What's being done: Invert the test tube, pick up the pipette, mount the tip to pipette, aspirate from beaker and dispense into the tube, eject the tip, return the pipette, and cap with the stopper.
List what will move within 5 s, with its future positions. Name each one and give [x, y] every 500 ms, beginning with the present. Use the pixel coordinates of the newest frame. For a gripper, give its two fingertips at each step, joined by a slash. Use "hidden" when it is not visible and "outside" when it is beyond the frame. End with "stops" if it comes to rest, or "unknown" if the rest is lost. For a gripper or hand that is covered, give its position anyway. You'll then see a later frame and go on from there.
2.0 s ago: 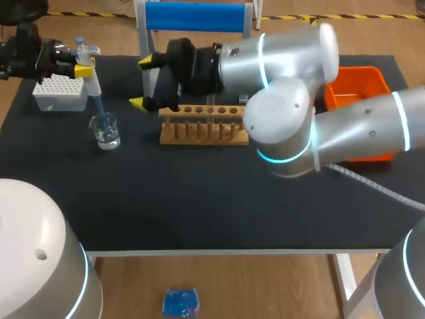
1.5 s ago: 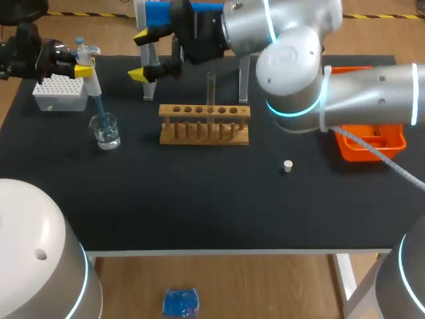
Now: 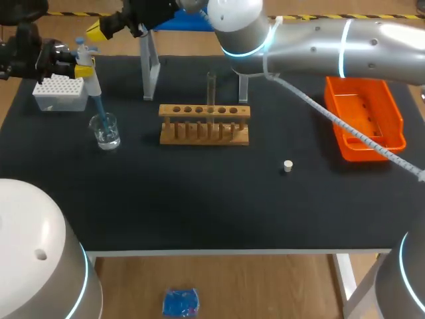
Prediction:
robot's right gripper: [86, 38]/[86, 38] [74, 36]/[74, 36] [74, 35]/[74, 35] [72, 36]/[72, 36] [72, 38]/[72, 38] [73, 40]/[73, 40] [76, 44]/[76, 44] [76, 45]/[76, 45] [77, 32]/[77, 25] [119, 37]/[117, 9] [187, 45]/[186, 18]

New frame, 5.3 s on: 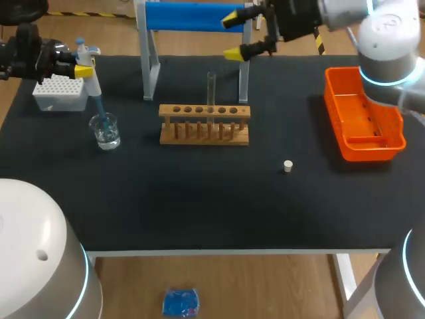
white pipette with blue tip: [91, 81] [91, 81] [91, 81] [91, 81] [91, 81] [91, 81] [90, 80] [89, 68] [98, 42] [129, 18] [175, 9]
robot's left gripper: [94, 63]/[93, 69] [94, 63]/[93, 69] [94, 63]/[93, 69] [94, 63]/[93, 69] [94, 63]/[93, 69] [94, 63]/[93, 69] [94, 63]/[93, 69] [90, 51]/[89, 57] [100, 21]/[98, 27] outside outside
robot's right gripper: [221, 54]/[220, 27] [254, 70]/[248, 43] [246, 86]/[241, 62] [240, 91]/[235, 68] [233, 95]/[228, 73] stops

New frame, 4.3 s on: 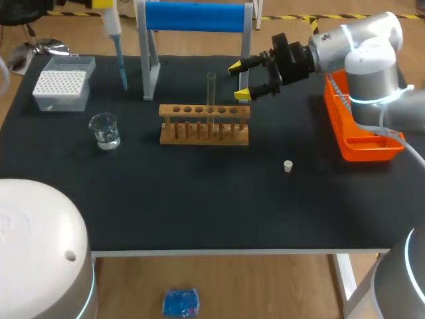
white pipette with blue tip: [111, 21] [157, 12] [203, 3] [205, 3] [206, 3] [206, 3] [206, 4] [208, 6] [210, 9] [210, 13] [210, 16]

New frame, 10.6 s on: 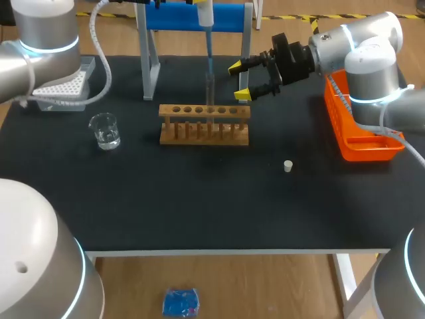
white pipette with blue tip: [207, 19] [208, 23] [208, 22] [208, 23] [208, 27] [208, 29] [207, 32] [207, 35] [207, 38] [208, 39] [209, 41]
robot's left gripper: outside outside outside outside outside/[215, 2] outside/[215, 5] [215, 2]/[214, 9] [214, 6]/[214, 12] [215, 9]/[215, 16] stops

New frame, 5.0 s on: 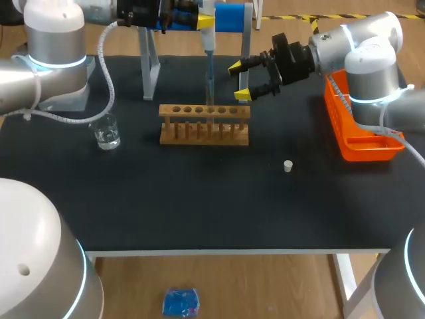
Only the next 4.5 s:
robot's right gripper: [232, 95]/[227, 74] [232, 95]/[227, 74] [232, 95]/[227, 74] [232, 95]/[227, 74] [234, 92]/[228, 70] [247, 67]/[241, 46] [247, 26]/[242, 4] [243, 3]/outside outside outside

